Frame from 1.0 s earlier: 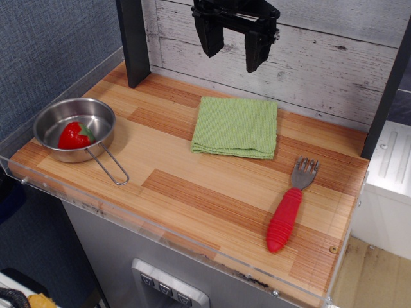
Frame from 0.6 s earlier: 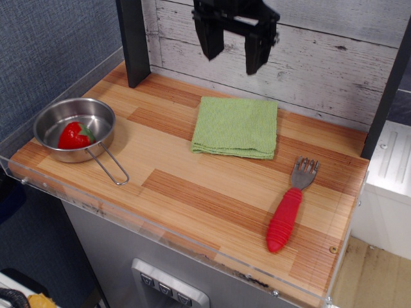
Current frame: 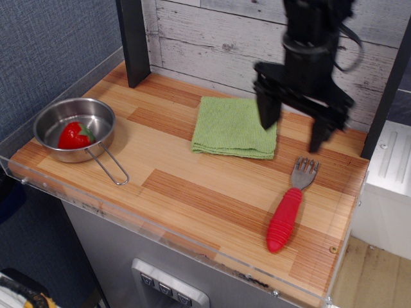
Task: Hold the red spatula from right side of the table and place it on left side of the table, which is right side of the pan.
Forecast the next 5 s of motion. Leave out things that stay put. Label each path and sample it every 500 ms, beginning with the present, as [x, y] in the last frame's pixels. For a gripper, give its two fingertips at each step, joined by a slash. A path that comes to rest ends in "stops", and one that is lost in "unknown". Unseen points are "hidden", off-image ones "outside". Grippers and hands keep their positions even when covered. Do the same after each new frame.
red-handled fork (spatula): [291, 205] [291, 205] [291, 205] [291, 205] [297, 205] [301, 210] [306, 185] [251, 152] [209, 136] [190, 129] [171, 123]
black robot gripper: [266, 129]/[313, 153] [271, 166]/[319, 191] [261, 196]/[309, 221] [270, 207]/[315, 232] [283, 209]/[307, 222] [286, 214]/[311, 228] [290, 189]/[317, 203] [237, 158]/[264, 167] [195, 146]/[222, 148] [177, 139]/[203, 139] [159, 131]/[183, 130]

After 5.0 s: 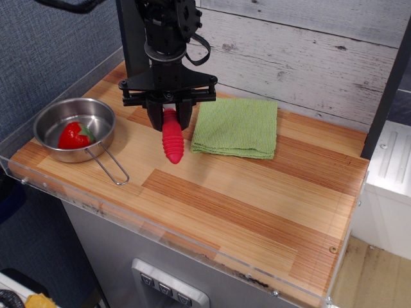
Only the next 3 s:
red-handled fork (spatula): [171, 123] [164, 126] [164, 133] stops
black robot gripper: [159, 131]/[183, 130] [153, 134]/[176, 133] [153, 141]/[175, 140] [145, 142]/[183, 137] [141, 133]/[184, 128] [155, 103]/[201, 98] [171, 82]/[220, 78]

